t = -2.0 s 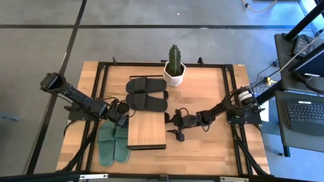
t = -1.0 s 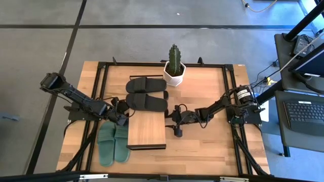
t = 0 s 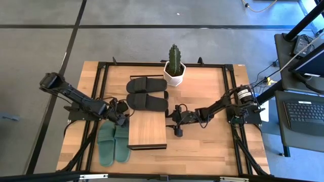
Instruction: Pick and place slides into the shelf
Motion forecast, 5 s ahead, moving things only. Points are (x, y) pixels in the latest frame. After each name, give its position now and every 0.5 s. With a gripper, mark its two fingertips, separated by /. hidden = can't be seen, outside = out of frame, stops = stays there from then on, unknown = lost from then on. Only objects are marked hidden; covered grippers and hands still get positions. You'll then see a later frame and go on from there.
robot's left gripper: (126, 109)/(129, 114) (121, 109)/(124, 115) (121, 114)/(122, 121) (118, 124)/(117, 130) (116, 125)/(116, 130) (117, 133)/(117, 139) (119, 140)/(119, 147) (121, 138)/(121, 146) (120, 138)/(121, 145) (120, 132)/(120, 140) (120, 129)/(120, 136)
robot's right gripper: (166, 126)/(166, 118) (166, 126)/(166, 118) (175, 123)/(175, 114) (178, 114)/(180, 106) (176, 108)/(178, 100) (176, 102)/(179, 95) (176, 100)/(180, 93) stops

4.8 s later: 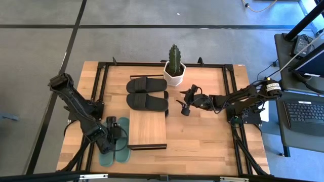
green slide sandal: (123, 140) (123, 139) (123, 137) (123, 138) (123, 138) (121, 138) (118, 140) (115, 142) (111, 142) (108, 145) (108, 157)
robot's left gripper: (120, 130)/(119, 137) (120, 128)/(120, 136) (120, 126)/(121, 134) (122, 128)/(122, 136) (121, 126)/(121, 133) (121, 128)/(121, 132) (118, 131)/(118, 131) (113, 130)/(113, 131) (107, 128)/(107, 128) (105, 131)/(105, 131) (95, 145)/(95, 145)

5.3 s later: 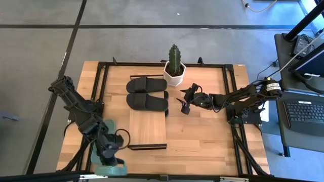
green slide sandal: (110, 168) (125, 172) (142, 155) (145, 142) (147, 134) (146, 134) (143, 141) (140, 152) (135, 157) (133, 157) (130, 159)
robot's left gripper: (109, 162)/(109, 162) (132, 168)/(132, 168) (154, 145)/(154, 145) (163, 139)/(163, 139) (155, 126)/(155, 126) (158, 127)/(158, 127) (147, 140)/(147, 140) (147, 146)/(147, 146) (143, 151)/(143, 151) stops
robot's right gripper: (177, 98)/(180, 91) (177, 100)/(180, 92) (176, 103)/(178, 95) (176, 103)/(178, 95) (176, 103)/(179, 96) (178, 111)/(179, 101) (180, 114)/(180, 103) (169, 120)/(168, 110) (152, 121)/(152, 111) (147, 126)/(146, 118) (146, 127)/(146, 118)

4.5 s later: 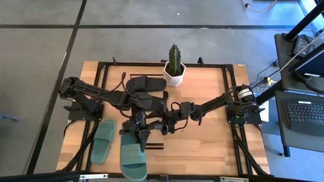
green slide sandal: (133, 157) (130, 159) (126, 162) (126, 161) (137, 145) (148, 127) (151, 115) (153, 112) stops
robot's left gripper: (141, 151)/(141, 151) (141, 151)/(141, 151) (132, 160)/(132, 160) (132, 159)/(132, 159) (149, 148)/(149, 148) (159, 119)/(159, 119) (160, 108)/(160, 108) (162, 103)/(162, 103) stops
robot's right gripper: (147, 126)/(146, 118) (146, 127)/(146, 118) (152, 126)/(147, 117) (149, 125)/(145, 115) (155, 128)/(149, 120) (161, 124)/(157, 114) (171, 117)/(171, 107) (173, 121)/(174, 112) (170, 120)/(171, 111) (170, 121)/(170, 113) (170, 118)/(170, 116)

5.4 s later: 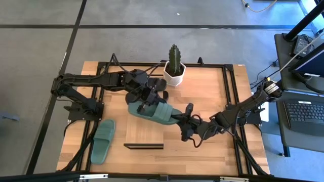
green slide sandal: (155, 113) (169, 109) (178, 115) (183, 124) (187, 127) (194, 135) (202, 122) (211, 103) (205, 102) (200, 102) (194, 102)
robot's left gripper: (164, 103)/(163, 105) (164, 99)/(160, 106) (158, 91)/(155, 100) (145, 93)/(142, 101) (142, 96)/(139, 104) (142, 96)/(139, 104) (142, 96)/(139, 103) (142, 95)/(140, 103) (142, 96)/(139, 103) (142, 96)/(139, 104) (141, 99)/(139, 106)
robot's right gripper: (171, 117)/(171, 116) (181, 114)/(182, 113) (193, 123)/(194, 122) (198, 133)/(199, 131) (202, 137)/(203, 135) (205, 143)/(205, 141) (217, 127)/(218, 126) (215, 114)/(216, 112) (213, 105)/(214, 104) (198, 112)/(199, 111) (194, 115)/(195, 113)

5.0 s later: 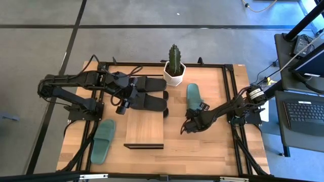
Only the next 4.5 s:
robot's left gripper: (141, 99)/(139, 106) (137, 95)/(134, 103) (130, 93)/(129, 101) (127, 93)/(126, 101) stops
robot's right gripper: (194, 115)/(195, 113) (188, 120)/(192, 113) (189, 118)/(191, 109) (189, 102)/(191, 94) (194, 99)/(195, 93) (193, 100)/(194, 95) (193, 101)/(194, 96) (192, 106)/(192, 102) (188, 107)/(189, 103) (187, 105)/(187, 104)

